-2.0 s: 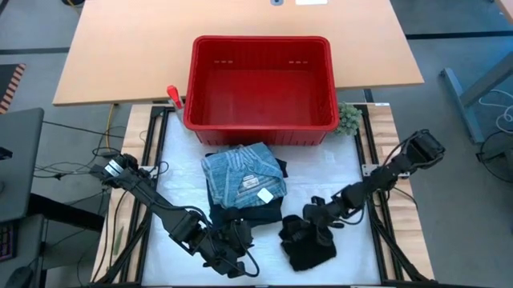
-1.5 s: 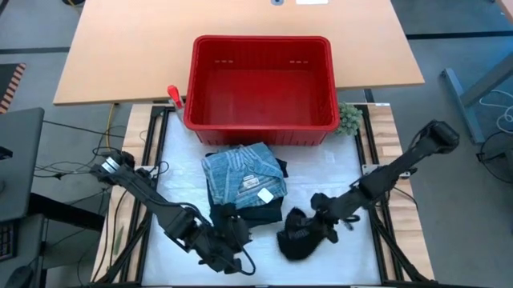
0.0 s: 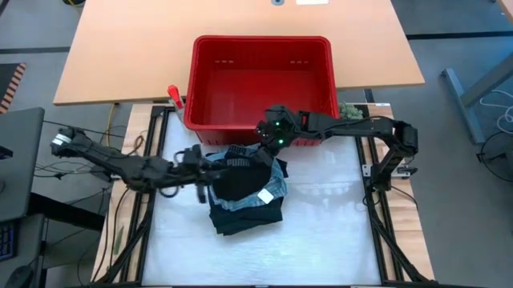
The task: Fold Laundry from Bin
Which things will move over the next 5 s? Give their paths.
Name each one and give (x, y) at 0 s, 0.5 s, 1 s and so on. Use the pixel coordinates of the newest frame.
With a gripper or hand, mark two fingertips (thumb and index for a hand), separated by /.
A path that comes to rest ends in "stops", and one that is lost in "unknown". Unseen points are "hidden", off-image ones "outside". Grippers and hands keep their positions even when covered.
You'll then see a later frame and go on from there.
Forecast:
robot's left gripper: (228, 166)/(229, 169) (244, 165)/(246, 168) (230, 150)/(231, 153) (223, 154)/(224, 157) (220, 157)/(220, 161) (221, 159)/(222, 162) (227, 167)/(228, 170) (214, 147)/(215, 151) (196, 186)/(197, 189) (204, 191)/(206, 191) (206, 181)/(209, 186)
robot's right gripper: (249, 161)/(251, 158) (256, 147)/(256, 142) (228, 175)/(227, 172) (215, 178)/(215, 177) (219, 179)/(219, 178) (217, 173)/(217, 173) (225, 182)/(225, 181) (236, 155)/(236, 154) (286, 180)/(287, 179) (292, 191)/(296, 191) (277, 190)/(285, 190)

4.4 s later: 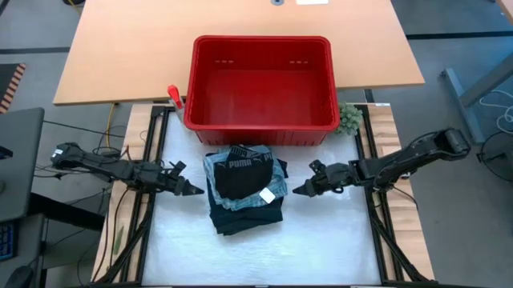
black Puma underwear: (243, 174) (241, 173) (235, 170) (235, 166) (237, 166) (238, 167) (240, 160) (241, 135) (242, 134) (241, 162) (237, 171)
folded blue denim shorts: (245, 178) (244, 177) (236, 176) (236, 174) (238, 174) (240, 174) (243, 166) (243, 142) (243, 140) (240, 167) (236, 179)
folded dark trousers: (246, 193) (245, 193) (240, 193) (240, 192) (241, 192) (246, 192) (250, 186) (251, 164) (250, 162) (245, 187) (242, 199)
robot's left gripper: (202, 192)/(204, 192) (205, 184)/(208, 187) (211, 182)/(216, 186) (218, 184)/(222, 187) (223, 184)/(225, 186) (233, 184)/(234, 187) (241, 179)/(241, 181) (241, 156)/(242, 159) (237, 148)/(239, 151) (221, 180)/(223, 183) (216, 193)/(218, 194)
robot's right gripper: (293, 191)/(295, 190) (281, 193)/(290, 192) (253, 190)/(262, 188) (250, 190)/(258, 188) (252, 187)/(254, 186) (254, 182)/(257, 180) (257, 174)/(260, 172) (260, 152)/(262, 150) (259, 145)/(261, 143) (254, 183)/(257, 180) (258, 192)/(260, 191)

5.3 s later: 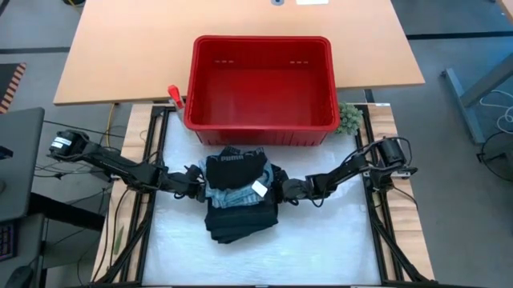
black Puma underwear: (236, 170) (233, 169) (231, 169) (233, 169) (235, 169) (230, 170) (231, 171) (233, 168) (237, 159) (240, 118) (249, 70)
folded blue denim shorts: (236, 179) (235, 180) (235, 181) (237, 180) (240, 180) (238, 182) (238, 183) (239, 176) (240, 164) (242, 123) (250, 76)
folded dark trousers: (242, 200) (242, 200) (242, 201) (244, 201) (246, 201) (243, 201) (243, 200) (244, 194) (245, 184) (249, 146) (257, 100)
robot's left gripper: (211, 193)/(217, 196) (205, 196)/(214, 200) (199, 190)/(208, 196) (209, 194)/(217, 198) (219, 194)/(227, 199) (221, 193)/(224, 195) (226, 191)/(228, 193) (230, 186)/(232, 189) (228, 171)/(230, 175) (226, 147)/(228, 151) (239, 87)/(241, 91)
robot's right gripper: (254, 194)/(261, 194) (253, 194)/(262, 194) (253, 193)/(262, 194) (253, 192)/(262, 192) (256, 193)/(266, 192) (249, 198)/(254, 197) (248, 196)/(252, 195) (250, 188)/(254, 185) (249, 173)/(253, 170) (249, 146)/(253, 144) (260, 81)/(264, 79)

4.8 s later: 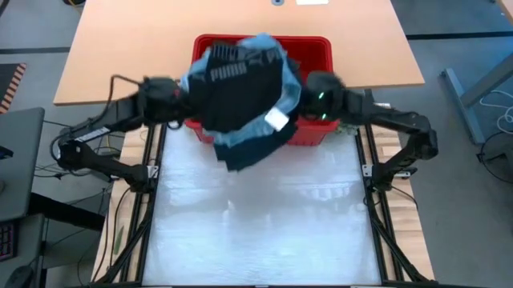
black Puma underwear: (239, 86) (265, 46) (265, 50) (265, 60) (265, 70) (266, 73) (267, 73) (264, 71) (258, 67) stops
folded blue denim shorts: (242, 91) (262, 52) (261, 59) (263, 69) (263, 76) (261, 77) (260, 78) stops
folded dark trousers: (251, 116) (266, 77) (264, 79) (261, 86) (261, 89) stops
hand on the left: outside outside (225, 262)/(211, 246) (219, 262)/(203, 243) (210, 264)/(194, 244) (201, 267)/(185, 243) outside outside (238, 257)/(218, 238) (233, 272)/(212, 248) outside
hand on the right: outside outside (287, 262)/(300, 249) (297, 262)/(312, 246) (312, 273)/(327, 252) (313, 273)/(331, 252) (311, 270)/(331, 250) (310, 270)/(330, 249) outside outside outside
robot's left gripper: (230, 105)/(233, 109) (248, 70)/(251, 73) (244, 76)/(247, 78) (235, 77)/(240, 81) (222, 79)/(229, 86) (213, 80)/(220, 88) (226, 56)/(234, 63) (264, 68)/(270, 77) (246, 63)/(254, 68) (248, 52)/(255, 58) (238, 112)/(243, 124)
robot's right gripper: (253, 104)/(256, 101) (263, 69)/(267, 68) (265, 74)/(269, 74) (272, 82)/(280, 82) (289, 92)/(298, 89) (292, 83)/(302, 79) (285, 80)/(296, 76) (294, 86)/(304, 80) (302, 91)/(312, 82) (324, 118)/(332, 104) (318, 162)/(326, 147)

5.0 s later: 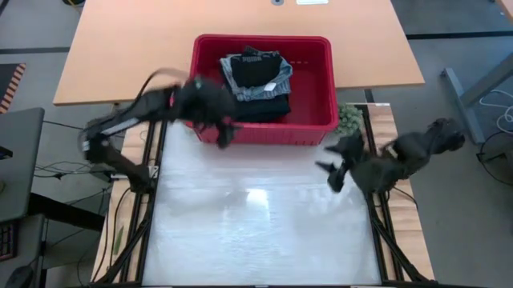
robot's left gripper: (238, 112)/(243, 124) (219, 144)/(221, 153) (189, 145)/(187, 150) (196, 145)/(195, 150) (192, 139)/(191, 146) (193, 138)/(193, 145) (198, 148)/(199, 151) stops
robot's right gripper: (318, 162)/(326, 147) (289, 171)/(293, 163) (298, 159)/(298, 159) (305, 151)/(305, 151) (315, 155)/(316, 155) (318, 157)/(318, 157) (317, 162)/(317, 161) stops

